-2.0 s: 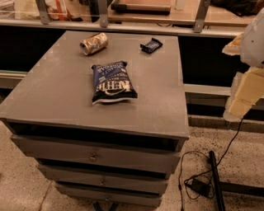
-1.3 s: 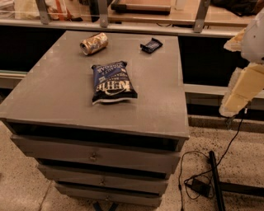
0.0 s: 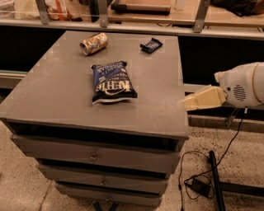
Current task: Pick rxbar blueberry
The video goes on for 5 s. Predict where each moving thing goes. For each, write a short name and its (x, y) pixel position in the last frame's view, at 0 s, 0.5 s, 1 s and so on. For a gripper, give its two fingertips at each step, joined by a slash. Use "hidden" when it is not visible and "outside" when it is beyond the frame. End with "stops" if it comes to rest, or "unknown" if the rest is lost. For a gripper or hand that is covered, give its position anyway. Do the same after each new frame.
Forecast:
robot gripper: (179, 106)/(183, 100) (179, 97)/(183, 92) (176, 88)/(180, 84) (172, 74)/(176, 70) (169, 58)/(173, 54) (163, 55)/(167, 52) (157, 52)/(161, 49) (144, 49)/(149, 46) (138, 48)/(144, 45) stops

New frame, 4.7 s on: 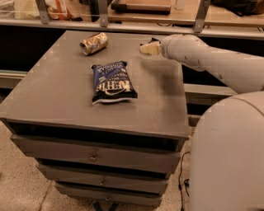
dark blue rxbar snack bar: (151, 45) (151, 45) (151, 45) (151, 45) (151, 45) (150, 45) (156, 43) (162, 42) (152, 52) (147, 62) (145, 65)
robot gripper: (140, 49)/(146, 46) (139, 49)/(144, 46) (137, 48)/(143, 45) (136, 48)/(141, 45) (135, 49)/(141, 46) (134, 49)/(141, 46) (145, 42)/(150, 40) (156, 32)/(159, 29) (153, 21)/(155, 19) (149, 16)/(151, 13) (154, 14)/(157, 11)

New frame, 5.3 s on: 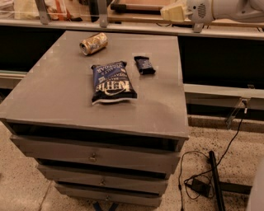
dark blue rxbar snack bar: (145, 65) (145, 65) (145, 65) (145, 65) (145, 65) (145, 65) (145, 65) (145, 65) (144, 64) (143, 61) (139, 55)
robot gripper: (161, 14)/(164, 10) (158, 28)/(161, 24) (150, 44)/(155, 40) (149, 54)/(153, 51) (146, 63)/(150, 58) (142, 70)/(147, 65) (139, 77)/(144, 72) (136, 76)/(142, 70) (137, 72)/(142, 66) (138, 67)/(142, 62) (137, 60)/(141, 55)

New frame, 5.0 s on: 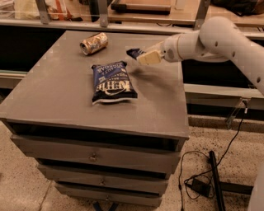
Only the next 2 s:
dark blue rxbar snack bar: (139, 55) (134, 40) (128, 30) (122, 19) (117, 8)
robot gripper: (137, 60)/(141, 55) (134, 44)/(137, 38) (128, 34)/(131, 27) (123, 23)/(126, 16) (118, 12)/(121, 4)

